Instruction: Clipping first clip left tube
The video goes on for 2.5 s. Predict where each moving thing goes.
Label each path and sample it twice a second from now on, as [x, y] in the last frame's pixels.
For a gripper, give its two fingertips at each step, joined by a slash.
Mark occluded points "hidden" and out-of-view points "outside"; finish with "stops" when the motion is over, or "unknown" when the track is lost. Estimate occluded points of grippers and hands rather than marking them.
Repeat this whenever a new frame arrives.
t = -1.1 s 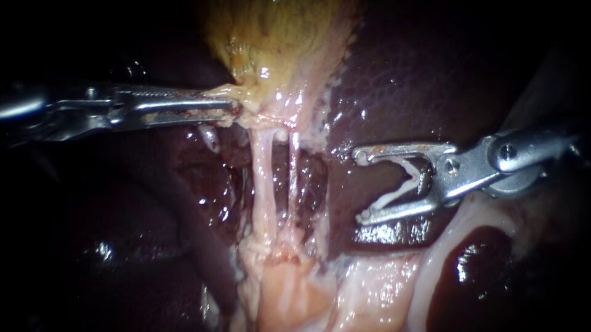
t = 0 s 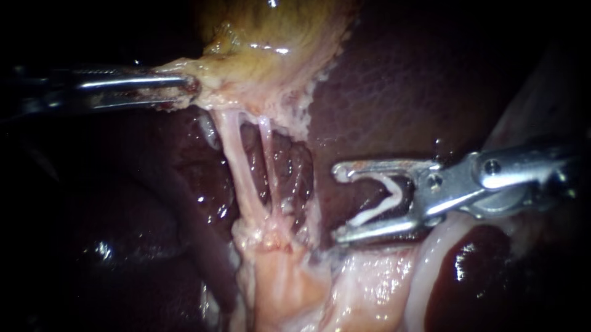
white surgical clip: [374, 198] [319, 207] [289, 205] [263, 205] [248, 225] [238, 243]
thick pink tube: [239, 169] [239, 170] [239, 170] [238, 170] [234, 174] [227, 185]
thin pink tube: [272, 167] [271, 168] [268, 168] [262, 168] [263, 172] [263, 180]
right gripper: [333, 171]/[333, 238] [281, 183]/[273, 247] [256, 182]/[247, 243] [232, 182]/[225, 242] [212, 205]/[207, 264] [198, 224]/[194, 282]

